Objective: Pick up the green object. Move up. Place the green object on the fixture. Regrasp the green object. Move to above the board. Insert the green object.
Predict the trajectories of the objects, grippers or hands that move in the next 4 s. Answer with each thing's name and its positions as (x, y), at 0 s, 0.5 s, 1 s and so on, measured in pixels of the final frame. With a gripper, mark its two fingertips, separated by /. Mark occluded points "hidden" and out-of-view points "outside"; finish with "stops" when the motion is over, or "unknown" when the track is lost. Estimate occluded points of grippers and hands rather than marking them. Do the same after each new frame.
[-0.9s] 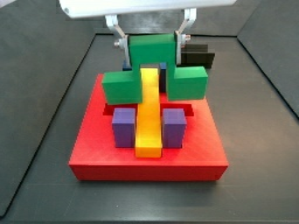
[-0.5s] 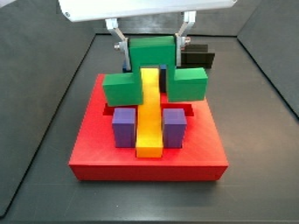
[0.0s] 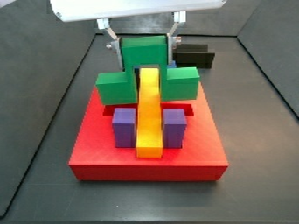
green arch-shaped block: (147, 73) (147, 79) (147, 85) (146, 91) (147, 98) (147, 102) (148, 103) (149, 104) (150, 104)
gripper: (158, 62)/(133, 64) (157, 69)/(133, 72) (157, 75)/(134, 77) (156, 82)/(133, 84) (156, 93)/(135, 95) (156, 100)/(135, 101) (157, 100)/(135, 101) (160, 104)/(139, 104) (161, 102)/(141, 101)

